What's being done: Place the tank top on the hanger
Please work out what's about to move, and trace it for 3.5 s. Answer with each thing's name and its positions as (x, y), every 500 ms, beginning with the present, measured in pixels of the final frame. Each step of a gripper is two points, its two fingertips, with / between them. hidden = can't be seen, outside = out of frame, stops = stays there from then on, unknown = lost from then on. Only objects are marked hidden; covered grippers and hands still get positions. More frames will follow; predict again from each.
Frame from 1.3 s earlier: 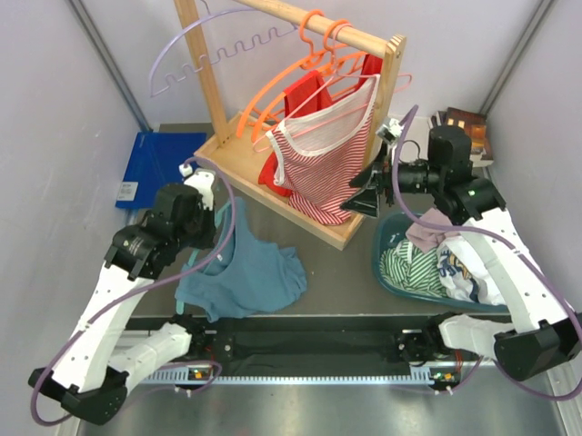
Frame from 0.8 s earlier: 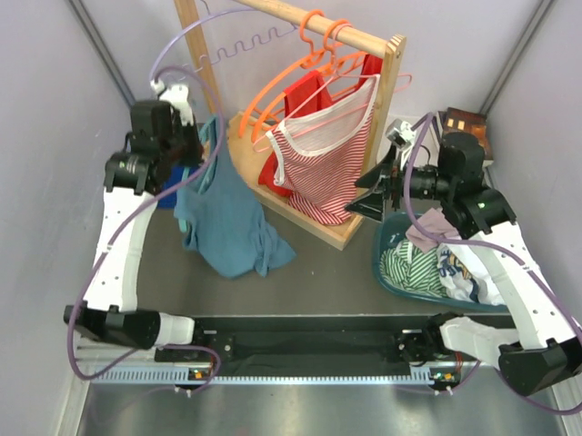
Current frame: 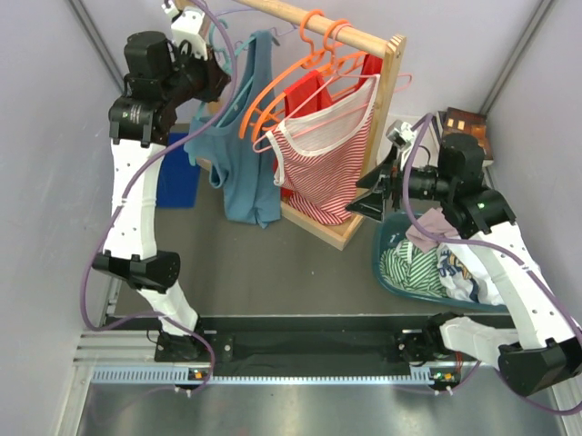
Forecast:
blue tank top: (240, 138) (262, 106) (277, 92) (283, 86) (275, 91) (266, 98) stops
teal plastic hanger: (229, 77) (257, 55) (275, 49) (282, 49) (275, 49) (267, 51) stops
robot's left gripper: (226, 76)/(229, 76) (257, 51)/(259, 52) (269, 39)/(272, 40) (280, 46)/(282, 47) (264, 35)/(284, 41) (225, 38)/(263, 43) (145, 153)/(183, 137) unknown
robot's right gripper: (346, 205)/(356, 184) (345, 208)/(356, 189) (345, 209)/(357, 191) (345, 210)/(357, 191) (345, 211)/(357, 193) (348, 208)/(363, 190) (381, 187)/(409, 182) unknown

